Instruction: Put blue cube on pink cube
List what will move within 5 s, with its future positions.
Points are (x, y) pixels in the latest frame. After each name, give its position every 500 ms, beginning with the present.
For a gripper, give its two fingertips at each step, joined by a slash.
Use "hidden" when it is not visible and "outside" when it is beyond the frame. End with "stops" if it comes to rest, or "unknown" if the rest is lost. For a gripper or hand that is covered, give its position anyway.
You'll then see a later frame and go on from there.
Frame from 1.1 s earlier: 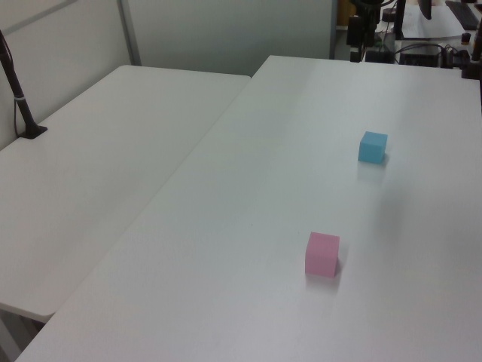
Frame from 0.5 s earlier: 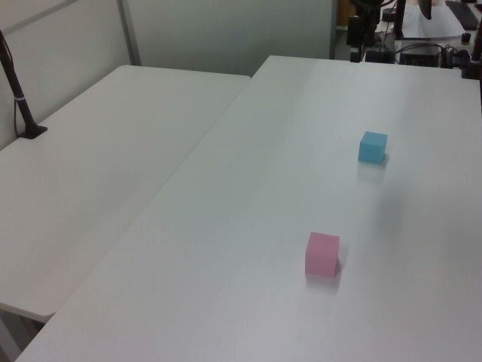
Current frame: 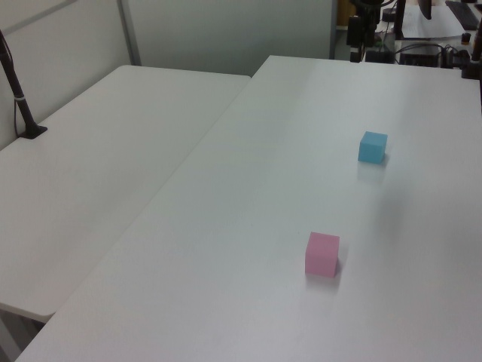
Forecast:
blue cube: (373, 147) (373, 147) (373, 147) (373, 147) (373, 147) (373, 147) (373, 147) (373, 147) (372, 147) (372, 142) (374, 112)
gripper: (368, 49)/(355, 63) (368, 49)/(355, 63) (368, 49)/(355, 63) (369, 46)/(358, 60) (388, 39)/(383, 53) (391, 67)/(386, 81) (385, 115)/(377, 131) (384, 129)/(373, 144) (380, 137)/(370, 152) (375, 142)/(368, 153) (381, 100)/(373, 109)

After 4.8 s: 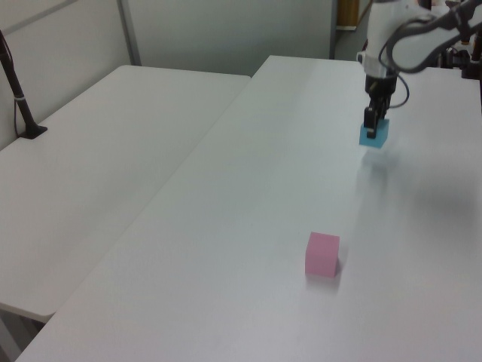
blue cube: (374, 133) (374, 78) (354, 83) (336, 140) (330, 179) (320, 210) (322, 232) stops
gripper: (379, 126)/(372, 137) (381, 62)/(373, 71) (358, 78)/(351, 88) (340, 134)/(334, 149) (336, 170)/(330, 187) (324, 205)/(317, 224) (326, 223)/(320, 243) (328, 217)/(319, 246) (332, 182)/(322, 209) (357, 81)/(350, 103) (376, 33)/(367, 48)

